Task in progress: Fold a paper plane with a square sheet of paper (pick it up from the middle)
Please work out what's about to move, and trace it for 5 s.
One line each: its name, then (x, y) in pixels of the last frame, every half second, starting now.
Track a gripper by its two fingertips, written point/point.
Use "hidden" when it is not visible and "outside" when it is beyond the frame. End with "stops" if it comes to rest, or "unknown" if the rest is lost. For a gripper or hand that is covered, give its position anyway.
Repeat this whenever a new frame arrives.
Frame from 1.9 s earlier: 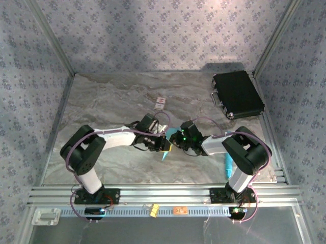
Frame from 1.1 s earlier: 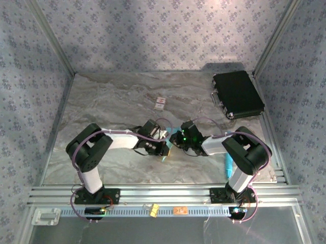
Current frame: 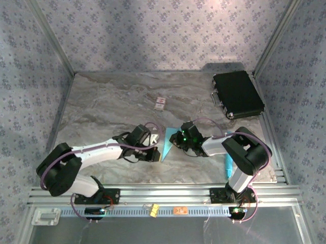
robot's left gripper: (159, 159)/(160, 159) (169, 146)/(169, 146) (167, 149)/(167, 149) (167, 154)/(168, 154) stops
robot's right gripper: (170, 140)/(171, 140) (170, 140)/(171, 140) (172, 140)/(173, 141) (177, 137)/(177, 137) (172, 145)/(173, 145) (179, 138)/(179, 139) (187, 132)/(188, 132) (175, 136)/(176, 136) (170, 150)/(171, 150) (173, 149)/(173, 149) (176, 141)/(176, 141)

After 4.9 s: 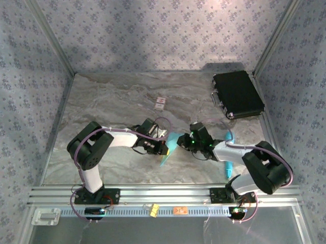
robot's left gripper: (167, 155)/(167, 155) (167, 155)/(167, 155) (167, 154)/(167, 154) (166, 155)/(166, 155) (165, 152)/(165, 152) (170, 154)/(171, 154) (163, 161)/(164, 161) (154, 149)/(155, 148) (155, 150)/(158, 149) (159, 150)/(161, 150) (160, 151)/(163, 150)

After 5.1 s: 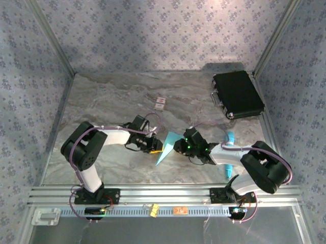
light blue paper plane: (169, 145) (169, 144) (168, 145) (150, 137) (147, 141) (146, 142) (146, 143) (146, 143) (148, 141) (151, 139) (151, 139)
robot's left gripper: (160, 151)/(163, 151) (162, 152)/(165, 152) (164, 154)/(164, 154) (148, 144)/(148, 144) (144, 146)/(145, 146) (144, 147)/(144, 147) (144, 148)/(145, 148) (144, 149)/(146, 149) (145, 148)/(148, 149) (146, 148)/(150, 148) (146, 148)/(151, 148)
robot's right gripper: (175, 146)/(177, 147) (174, 147)/(176, 148) (177, 147)/(179, 147) (182, 146)/(184, 148) stops

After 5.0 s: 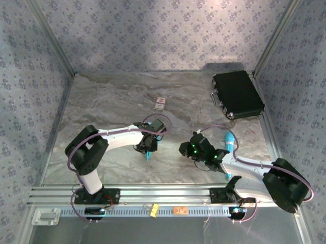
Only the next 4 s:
robot's left gripper: (146, 148)/(151, 148) (147, 148)/(152, 148) (148, 148)/(154, 148) (147, 143)/(155, 143) (119, 131)/(133, 127) (86, 127)/(104, 119) (84, 124)/(101, 118) (91, 122)/(108, 119) (91, 119)/(108, 117)
robot's right gripper: (180, 148)/(183, 149) (183, 149)/(186, 151) (183, 149)/(187, 150) (189, 145)/(194, 146) (205, 123)/(224, 127) (214, 125)/(232, 124) (214, 118)/(231, 116) (217, 117)/(234, 117) (217, 117)/(234, 117)

